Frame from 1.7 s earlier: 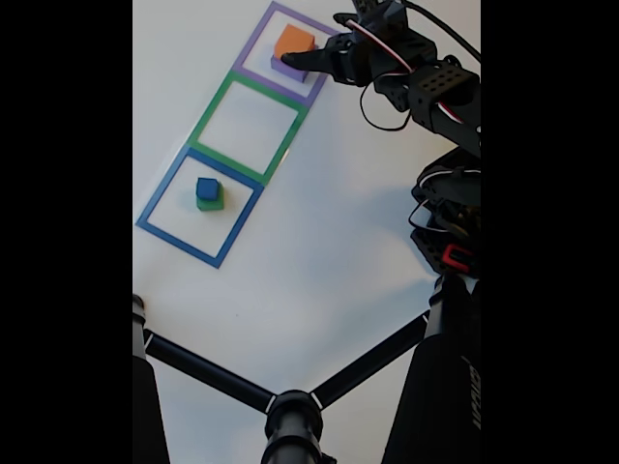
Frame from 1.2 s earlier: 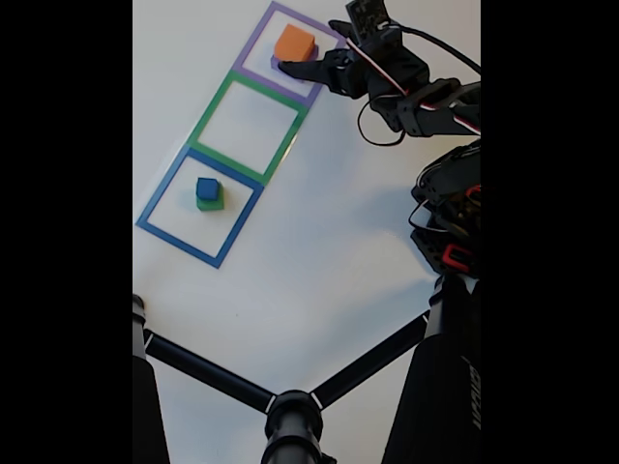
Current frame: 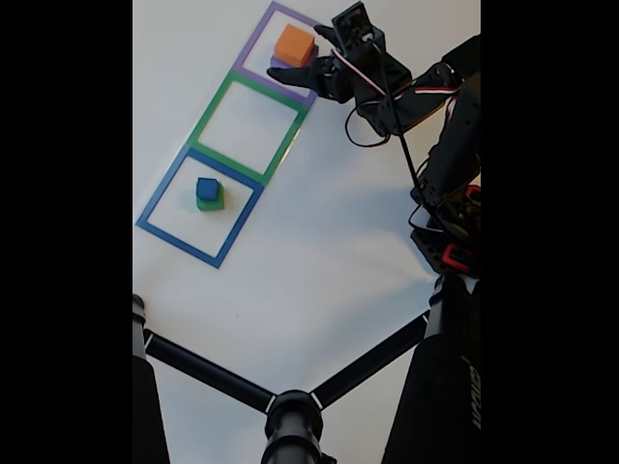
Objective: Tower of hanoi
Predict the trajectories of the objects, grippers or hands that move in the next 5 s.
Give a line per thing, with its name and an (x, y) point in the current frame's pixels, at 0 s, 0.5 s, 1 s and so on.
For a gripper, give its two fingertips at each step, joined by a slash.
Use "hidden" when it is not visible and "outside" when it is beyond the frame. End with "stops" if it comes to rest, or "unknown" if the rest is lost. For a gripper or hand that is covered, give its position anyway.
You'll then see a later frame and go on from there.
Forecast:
orange cube: (294, 45) (294, 44) (294, 42) (300, 39) (309, 34) (318, 30) (321, 46) (267, 83) (243, 107) (250, 118) (254, 125)
black robot gripper: (314, 27)/(268, 72) (312, 29)/(273, 64) (310, 31)/(278, 57) (316, 27)/(286, 53) (328, 18)/(295, 51) (339, 9)/(304, 49) (339, 20)/(306, 67) (280, 62)/(256, 102) (254, 90)/(235, 125) (261, 101)/(242, 135) (265, 108)/(246, 143)

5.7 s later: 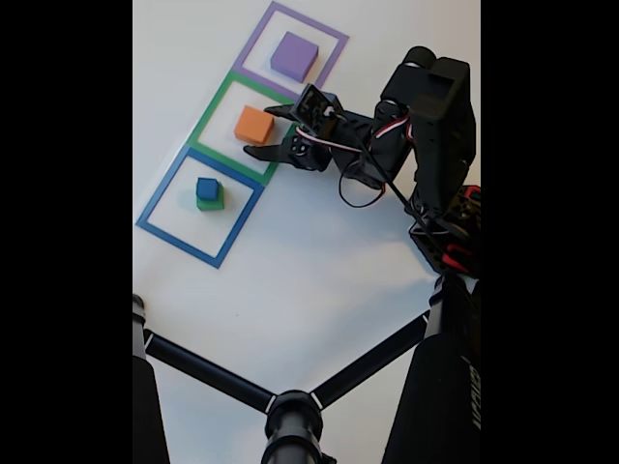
black robot gripper: (264, 109)/(244, 149) (273, 92)/(258, 122) (283, 75)/(272, 96) (289, 65)/(282, 82) (281, 84)/(273, 123) (274, 103)/(264, 163) (261, 121)/(251, 198) (225, 132)/(218, 211) (218, 141)/(212, 217) (219, 151)/(214, 223) (212, 157)/(209, 229)

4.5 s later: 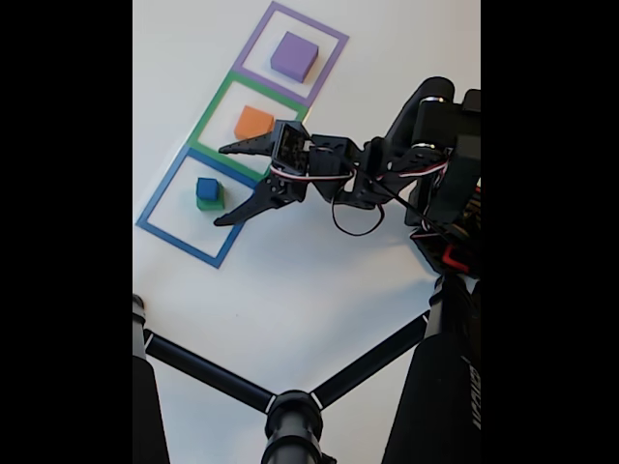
small blue cube: (207, 188) (207, 188) (207, 188) (207, 188) (207, 188) (204, 185) (199, 179) (211, 162) (292, 102) (358, 51) (348, 39)
black robot gripper: (219, 151)/(214, 223) (212, 157)/(209, 229) (206, 166)/(206, 239) (205, 170)/(203, 235) (204, 174)/(200, 223) (200, 171)/(195, 210) (196, 165)/(191, 196) (209, 148)/(202, 174) (294, 88)/(280, 116) (363, 38)/(343, 67) (356, 29)/(334, 51)

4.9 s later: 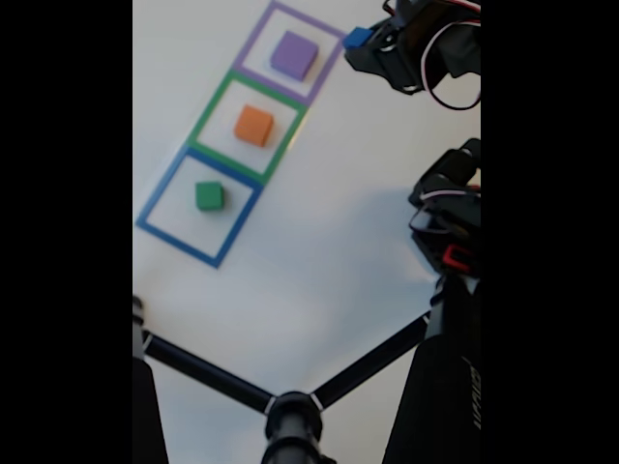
small blue cube: (360, 41) (303, 31) (301, 37) (299, 44) (297, 46) stops
black robot gripper: (368, 31)/(345, 54) (310, 21)/(291, 40) (308, 28)/(289, 45) (306, 35)/(287, 50) (304, 37)/(285, 52) (302, 38)/(278, 56) (301, 16)/(284, 28) (308, 35)/(298, 48) (328, 104)/(323, 120) (349, 150)/(347, 167) (294, 152)/(288, 211)

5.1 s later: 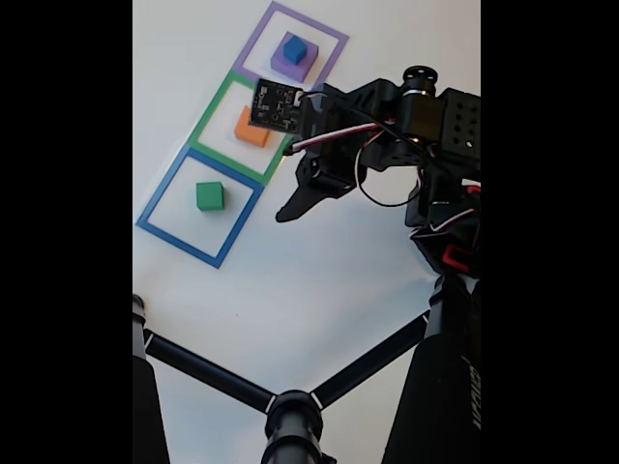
green cube: (210, 196) (210, 196) (210, 196) (210, 196) (210, 196) (210, 196) (210, 196) (211, 195) (214, 194) (199, 184) (190, 142)
black robot gripper: (283, 153)/(277, 219) (263, 157)/(256, 221) (242, 161)/(236, 222) (224, 167)/(218, 226) (212, 173)/(208, 231) (210, 175)/(206, 223) (212, 176)/(206, 211) (214, 178)/(209, 210) (217, 179)/(212, 209) (203, 167)/(197, 199) (196, 124)/(188, 160)

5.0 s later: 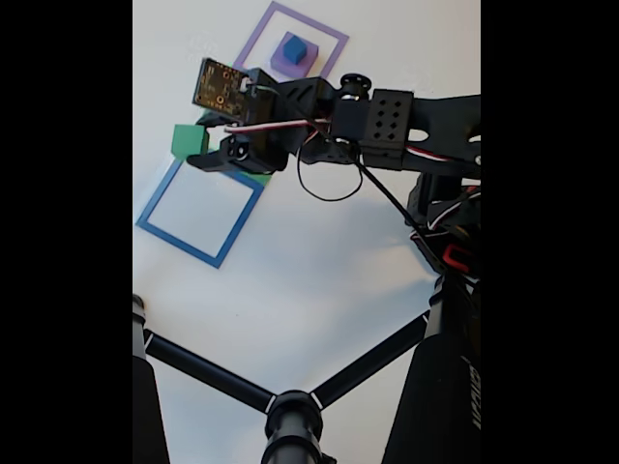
green cube: (190, 142) (237, 113) (285, 83) (274, 85) (247, 99) (247, 105) (254, 112) (257, 116) stops
black robot gripper: (196, 124)/(188, 160) (248, 94)/(233, 130) (299, 65)/(279, 101) (287, 69)/(267, 101) (258, 86)/(240, 114) (257, 92)/(240, 120) (264, 99)/(247, 127) (266, 104)/(250, 131) (266, 106)/(249, 133) (264, 105)/(246, 136) (257, 98)/(236, 134)

